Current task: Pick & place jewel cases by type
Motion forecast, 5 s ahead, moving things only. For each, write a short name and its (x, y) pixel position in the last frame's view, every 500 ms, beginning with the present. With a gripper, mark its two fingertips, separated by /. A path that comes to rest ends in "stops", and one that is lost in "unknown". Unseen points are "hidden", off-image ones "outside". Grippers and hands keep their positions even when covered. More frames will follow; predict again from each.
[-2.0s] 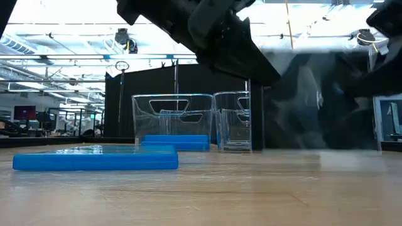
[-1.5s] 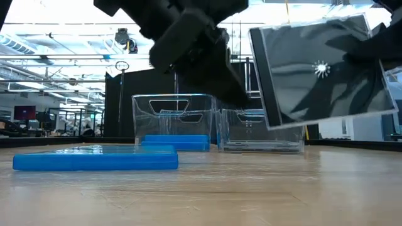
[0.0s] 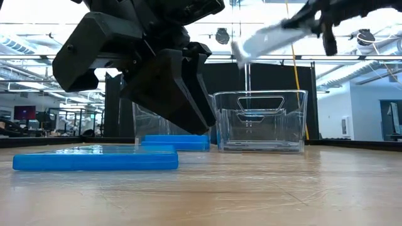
clear CD jewel case with black tray: (273, 40) (258, 97) (258, 109) (258, 113) (259, 113) (262, 117) (263, 120) (269, 116) (270, 127) (271, 139) (271, 139)
clear plastic bin: (260, 122) (260, 122) (260, 122) (260, 122) (260, 122) (260, 122) (262, 122) (271, 122) stops
left gripper: (203, 132)/(212, 124) (189, 142)/(202, 133) (181, 154)/(194, 143) (182, 155)/(194, 144) (184, 153)/(197, 143) (183, 154)/(197, 144) (186, 152)/(199, 142) (198, 148)/(207, 139) (200, 147)/(209, 139) (203, 146)/(211, 139) (193, 131)/(202, 123)
right gripper: (281, 24)/(286, 30) (266, 82)/(271, 87) (265, 91)/(270, 96) (262, 94)/(268, 99) (263, 92)/(269, 98) (272, 102)/(281, 113) (280, 103)/(289, 112) (283, 100)/(296, 108) (280, 94)/(294, 102) (277, 88)/(292, 96) (264, 50)/(268, 51)

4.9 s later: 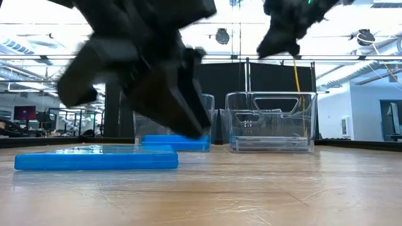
translucent blue disc case: (103, 157) (103, 157) (103, 157) (104, 157) (104, 157) (104, 157) (104, 157) (104, 157) (117, 158) (129, 159) (136, 161)
left gripper: (199, 137)/(208, 129) (169, 109)/(180, 101) (150, 106)/(159, 99) (132, 109)/(140, 104) (115, 112)/(120, 109) (100, 122)/(105, 120) (85, 134)/(91, 132) (71, 146)/(76, 143) (81, 150)/(87, 147) (93, 151)/(98, 149) (95, 153)/(101, 151)
right gripper: (259, 55)/(263, 56) (287, 29)/(289, 30) (281, 40)/(283, 42) (266, 60)/(268, 63) (252, 81)/(254, 84) (237, 102)/(239, 103) (221, 123)/(224, 122) (206, 144)/(208, 141) (202, 150)/(204, 146) (205, 152)/(206, 148) (212, 154)/(213, 150)

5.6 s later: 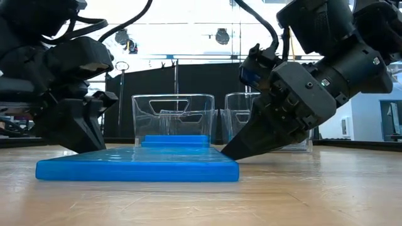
translucent blue disc case: (144, 163) (144, 163) (144, 163) (144, 163) (145, 163) (147, 163) (149, 164) (160, 166) (161, 166) (163, 166) (165, 167)
left gripper: (99, 156)/(106, 153) (98, 127)/(104, 123) (109, 109)/(114, 105) (91, 136)/(96, 132) (87, 153)/(93, 150) (115, 154)/(122, 150) (115, 155)/(122, 151) (111, 156)/(119, 153) (114, 157)/(121, 153) (117, 157)/(124, 153) (118, 157)/(125, 153)
right gripper: (222, 157)/(220, 153) (221, 157)/(220, 153) (221, 157)/(220, 153) (221, 157)/(220, 153) (223, 158)/(221, 153) (229, 160)/(227, 155) (232, 159)/(230, 154) (239, 144)/(236, 141) (250, 151)/(250, 150) (261, 157)/(263, 160) (246, 146)/(256, 158)

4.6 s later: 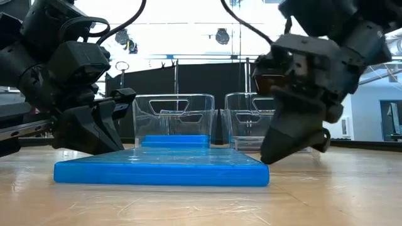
translucent blue disc case: (163, 166) (166, 167) (199, 158) (251, 143) (242, 122) (249, 75) (247, 70) (243, 73) (242, 74) (245, 74) (249, 71)
left gripper: (117, 157)/(124, 153) (118, 157)/(125, 153) (131, 159)/(137, 155) (151, 162)/(156, 158) (113, 158)/(122, 153) (170, 86)/(174, 82) (185, 53)/(187, 64) (190, 50)/(188, 57) (192, 48)/(188, 53) stops
right gripper: (263, 158)/(266, 162) (242, 143)/(253, 157) (225, 129)/(238, 143) (211, 115)/(220, 123) (213, 87)/(221, 95) (236, 61)/(240, 59) (237, 58)/(242, 56) (231, 61)/(236, 58) (242, 45)/(244, 50) (266, 17)/(262, 35) (276, 0)/(270, 25)

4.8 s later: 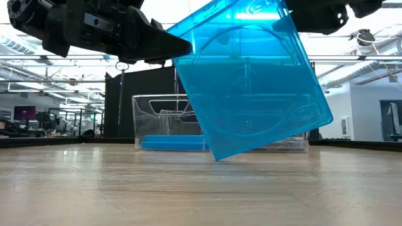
translucent blue disc case: (246, 73) (252, 67) (243, 75) (243, 76) (242, 77) (240, 77) (238, 69) (237, 42) (236, 15) (221, 39) (203, 76)
left gripper: (191, 48)/(188, 52) (192, 46)/(188, 51) (194, 56)/(190, 59) (195, 57)/(190, 60) (195, 58)/(190, 60) (193, 57)/(189, 58) (181, 59)/(180, 55) (168, 76)/(171, 72) (155, 93)/(163, 89) (148, 103)/(157, 98) (143, 111)/(153, 104)
right gripper: (280, 0)/(273, 26) (270, 0)/(264, 24) (267, 0)/(264, 17) (252, 34)/(248, 53) (249, 56)/(249, 60) (245, 60)/(247, 61) (243, 54)/(246, 54) (243, 29)/(246, 30) (243, 5)/(246, 5) (227, 28)/(231, 30) (207, 63)/(212, 67)

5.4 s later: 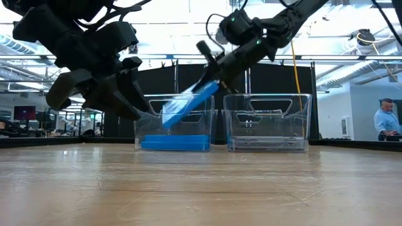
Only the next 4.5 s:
translucent blue disc case: (188, 105) (183, 117) (180, 117) (181, 115) (180, 121) (176, 132) stops
left gripper: (138, 118)/(149, 110) (138, 119)/(148, 110) (136, 117)/(147, 109) (136, 117)/(147, 110) (137, 117)/(147, 110) (148, 107)/(154, 101) (158, 90)/(163, 86) (154, 68)/(157, 66) (138, 69)/(141, 67) (123, 71)/(125, 68)
right gripper: (192, 92)/(197, 97) (186, 98)/(192, 107) (180, 92)/(194, 106) (185, 81)/(196, 95) (195, 64)/(204, 77) (211, 42)/(216, 52) (232, 35)/(233, 37) (267, 37)/(268, 39) (285, 38)/(287, 40) (304, 39)/(305, 41)

